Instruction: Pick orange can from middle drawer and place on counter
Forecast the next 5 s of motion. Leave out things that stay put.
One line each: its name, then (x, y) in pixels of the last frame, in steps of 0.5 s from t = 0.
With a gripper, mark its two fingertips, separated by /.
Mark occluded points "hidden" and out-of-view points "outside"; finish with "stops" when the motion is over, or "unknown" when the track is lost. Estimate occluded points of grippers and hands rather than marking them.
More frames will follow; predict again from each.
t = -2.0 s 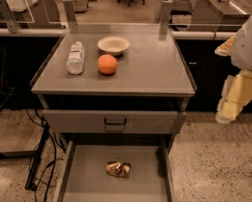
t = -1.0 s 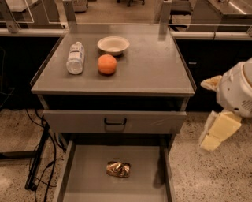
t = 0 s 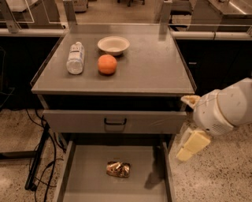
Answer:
robot gripper: (182, 99)/(176, 161) (172, 107)/(165, 164) (163, 116)/(154, 168) (158, 122)/(146, 171) (153, 130)/(141, 178) (146, 141)/(135, 188) (142, 150)/(129, 195) (137, 150)/(124, 191) (132, 150)/(119, 188) (130, 150)/(116, 186) (128, 151)/(114, 186)

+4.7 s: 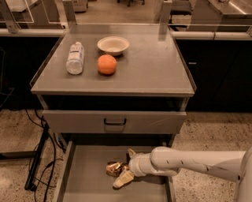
crushed orange can: (119, 169) (119, 169) (118, 169) (117, 170) (116, 171) (116, 171) (117, 171) (123, 165) (132, 154) (139, 149) (141, 151)
robot gripper: (129, 150)/(115, 186) (128, 151)/(114, 186) (125, 154)/(112, 184) (121, 159)/(112, 180) (120, 161)/(112, 177) (119, 162)/(112, 177) (120, 163)/(112, 177) (127, 157)/(120, 172) (135, 147)/(128, 161) (141, 142)/(136, 157) (143, 144)/(137, 159)

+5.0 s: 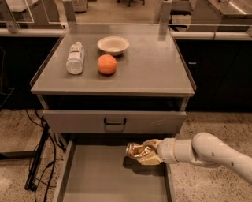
crushed orange can: (141, 151) (148, 143) (156, 135) (164, 117) (159, 106) (152, 87) (144, 64) (144, 59) (143, 59) (143, 63) (142, 70)
robot gripper: (143, 144)/(137, 159) (149, 134)/(144, 153) (155, 125)/(152, 146) (163, 107)/(159, 130) (158, 95)/(155, 118) (153, 76)/(149, 98) (147, 52)/(143, 74) (148, 49)/(141, 67) (148, 50)/(140, 67) (147, 53)/(140, 71) (145, 60)/(139, 78)

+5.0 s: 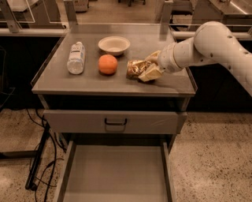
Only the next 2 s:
robot gripper: (145, 60)/(139, 78) (144, 60)/(138, 78) (147, 57)/(139, 80) (151, 52)/(140, 84) (155, 47)/(141, 88)

